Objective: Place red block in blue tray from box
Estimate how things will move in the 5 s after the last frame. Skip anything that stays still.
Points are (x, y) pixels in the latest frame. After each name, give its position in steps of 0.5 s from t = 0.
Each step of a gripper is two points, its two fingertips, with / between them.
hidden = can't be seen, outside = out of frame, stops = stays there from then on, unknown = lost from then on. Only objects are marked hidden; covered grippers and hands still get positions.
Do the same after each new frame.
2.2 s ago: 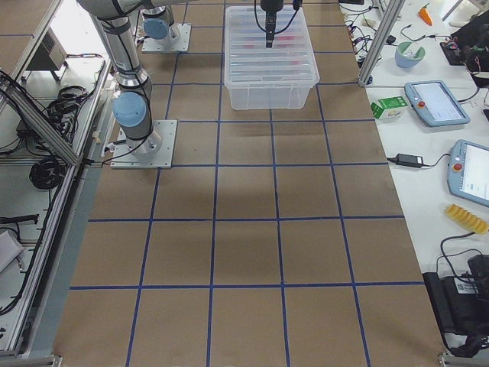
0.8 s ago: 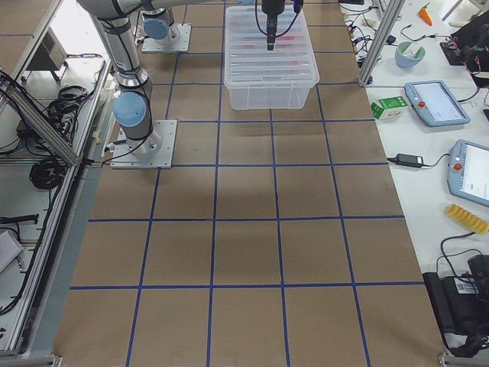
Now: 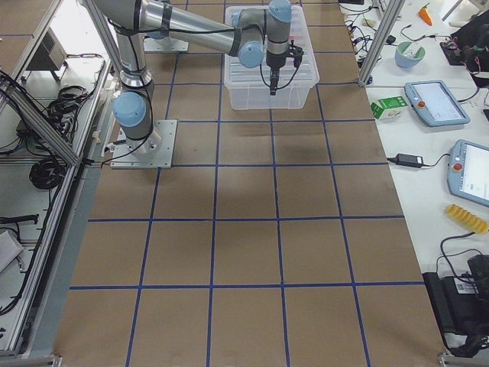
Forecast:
clear plastic box lid: (270, 45) (271, 51) (272, 58) (272, 67) (272, 73) stops
black gripper: (273, 95)/(273, 91) (276, 105)/(276, 101) (279, 114)/(279, 110) (279, 125)/(279, 121) (279, 126)/(279, 122) (279, 110)/(279, 106) (272, 82)/(272, 78) (264, 57)/(264, 53) stops

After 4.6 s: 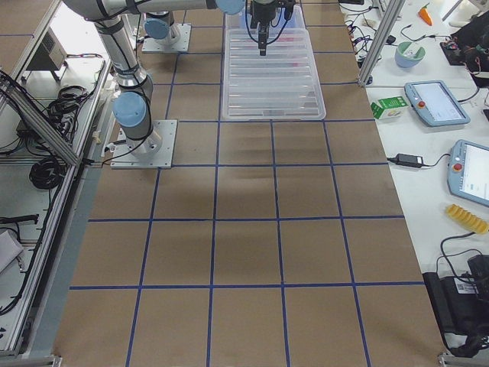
black gripper: (263, 55)/(263, 51) (263, 55)/(263, 51) (263, 55)/(263, 51) (263, 55)/(263, 51) (263, 55)/(263, 51) (263, 56)/(263, 52) (263, 56)/(263, 52) (265, 62)/(265, 58) (271, 84)/(271, 80) (273, 106)/(273, 102) (268, 127)/(268, 123)

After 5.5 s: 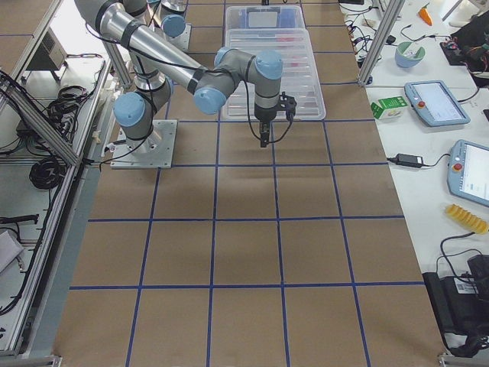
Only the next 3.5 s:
clear plastic box lid: (272, 73) (272, 63) (272, 54) (271, 49) stops
black gripper: (264, 147)/(264, 143) (265, 132)/(265, 128) (266, 117)/(266, 113) (266, 107)/(266, 103) (267, 90)/(267, 86) (268, 60)/(268, 56) (268, 51)/(268, 47) (267, 51)/(267, 47)

